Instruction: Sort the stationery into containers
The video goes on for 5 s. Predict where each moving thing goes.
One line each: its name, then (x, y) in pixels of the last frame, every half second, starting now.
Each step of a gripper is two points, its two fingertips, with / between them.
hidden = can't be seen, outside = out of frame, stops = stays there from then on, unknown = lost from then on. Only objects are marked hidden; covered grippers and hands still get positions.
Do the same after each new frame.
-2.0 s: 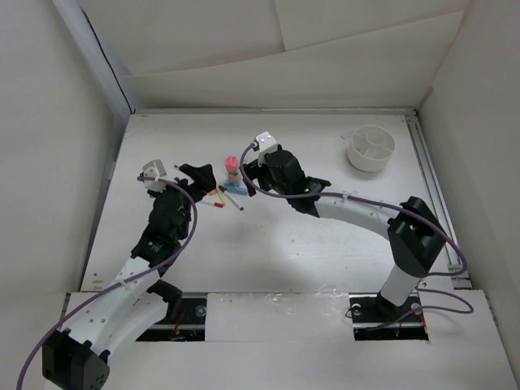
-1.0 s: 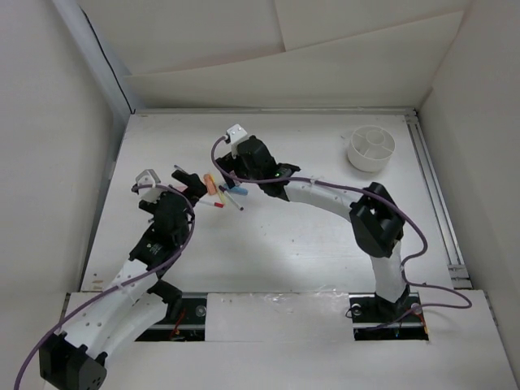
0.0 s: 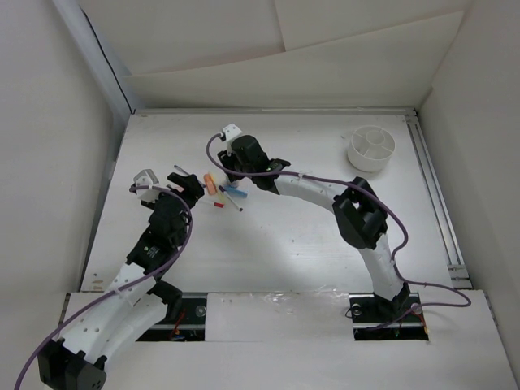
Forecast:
pink-capped bottle: (232, 172) (232, 173) hidden hidden (375, 134) hidden hidden (375, 138) stops
left gripper: (170, 175)/(194, 175) (172, 174)/(197, 176) (181, 173)/(206, 177) (190, 171)/(214, 179) (191, 171)/(215, 179) (191, 171)/(216, 178) (191, 171)/(216, 178) (191, 171)/(216, 178) (189, 171)/(215, 178) (183, 172)/(212, 176) (183, 172)/(211, 176)
right gripper: (230, 180)/(220, 156) (245, 167)/(239, 145) (319, 121)/(322, 106) (376, 126)/(379, 115) (372, 131)/(379, 123) (365, 132)/(384, 127) (341, 138)/(355, 126) (300, 153)/(299, 130) (250, 192)/(243, 170) (248, 203)/(253, 188) (246, 204)/(248, 188)

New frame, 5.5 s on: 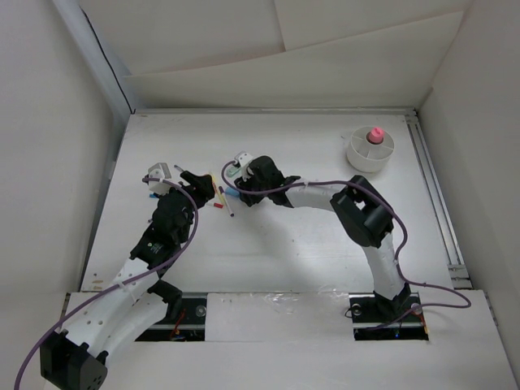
blue highlighter: (236, 194) (236, 194) (236, 194) (242, 187) (260, 170) (278, 152) (348, 133) hidden hidden hidden hidden
left gripper: (182, 172)/(210, 176) (182, 172)/(210, 176) (182, 172)/(210, 176) (182, 172)/(211, 176) (183, 173)/(212, 176) (184, 173)/(213, 176) (192, 172)/(222, 179) stops
right gripper: (244, 204)/(244, 188) (245, 203)/(242, 189) (245, 202)/(241, 191) (249, 194)/(249, 188) (266, 179)/(267, 173) (283, 164)/(286, 158) (349, 144)/(353, 139) (357, 153)/(362, 150) (364, 154)/(369, 152) stops

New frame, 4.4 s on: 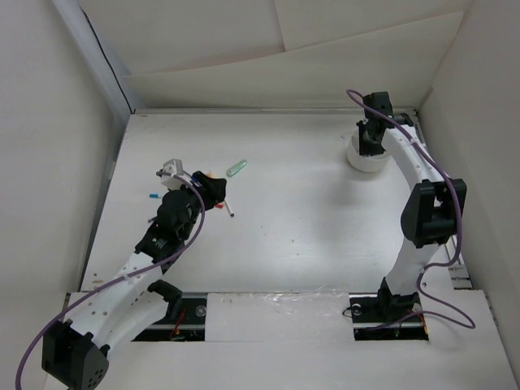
left gripper: (196, 172)/(225, 180) (195, 172)/(225, 180) (194, 172)/(225, 180) (194, 172)/(225, 180) (193, 172)/(224, 179) (192, 173)/(223, 179) (192, 173)/(223, 179) (190, 173)/(222, 179) (181, 176)/(216, 177) stops
right gripper: (362, 154)/(367, 152) (362, 154)/(368, 153) (362, 155)/(368, 154) (361, 155)/(368, 154) (361, 151)/(369, 150) (358, 149)/(373, 149) (349, 147)/(365, 145) (287, 156)/(297, 153) (243, 174)/(254, 171) (228, 176)/(241, 174) (227, 177)/(241, 174)

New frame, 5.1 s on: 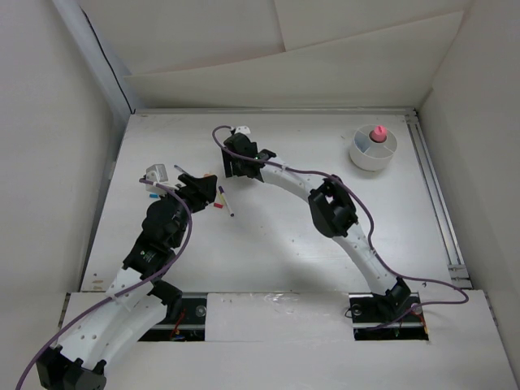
green highlighter: hidden hidden hidden (266, 173) (266, 173) (285, 158) (317, 131) hidden hidden hidden hidden
right gripper: (227, 177)/(241, 175) (236, 178)/(244, 176) (255, 192)/(264, 191) (258, 174)/(271, 172) (261, 167)/(273, 165) (281, 154)/(289, 153) (314, 126)/(322, 127) (348, 118)/(354, 119) (356, 133)/(362, 130) (365, 132)/(371, 128) (367, 129)/(374, 123)

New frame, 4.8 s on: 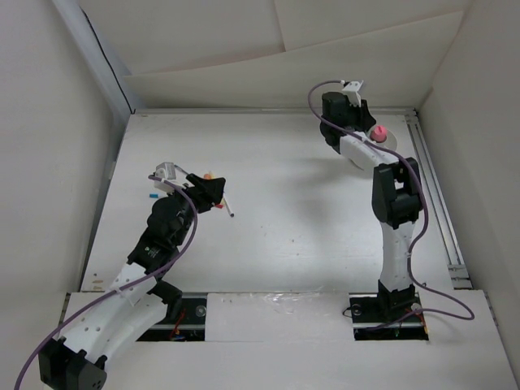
left gripper: (188, 175)/(224, 179) (188, 175)/(224, 179) (188, 175)/(224, 179) (188, 175)/(224, 179) (186, 176)/(223, 179) (182, 177)/(219, 178) (153, 190)/(191, 180) (148, 194)/(188, 182) stops
right gripper: (368, 128)/(375, 123) (366, 130)/(373, 124) (366, 130)/(373, 124) (366, 135)/(374, 130) (360, 137)/(374, 128) (282, 159)/(292, 151) (222, 196)/(211, 172) (211, 193)/(198, 168) (211, 197)/(199, 175) (210, 199)/(199, 178) (211, 200)/(200, 180)

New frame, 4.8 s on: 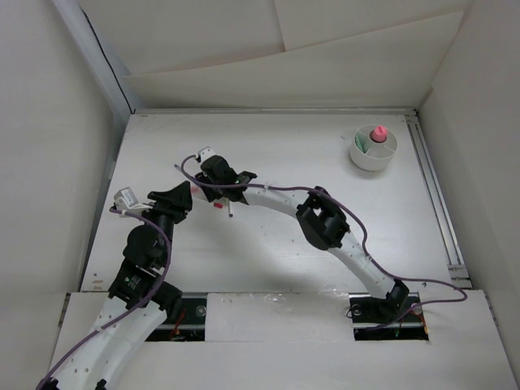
orange highlighter: hidden hidden hidden (245, 169) (274, 177) (273, 179) (273, 181) (276, 184) (279, 184) (305, 164) (336, 143)
left gripper: (149, 194)/(188, 182) (149, 194)/(189, 182) (149, 194)/(189, 182) (184, 177)/(218, 180) (231, 156)/(258, 176) (247, 154)/(272, 176) (254, 156)/(276, 177) (262, 164)/(279, 177) (276, 172)/(279, 175) (303, 154)/(307, 154) (332, 135)/(337, 132)
right gripper: (210, 200)/(198, 180) (214, 200)/(206, 182) (221, 188)/(216, 175) (249, 182)/(250, 173) (278, 190)/(281, 183) (276, 192)/(280, 185) (276, 194)/(281, 186) (279, 195)/(284, 188) (279, 195)/(286, 187) (314, 195)/(325, 193) (350, 195)/(363, 199)

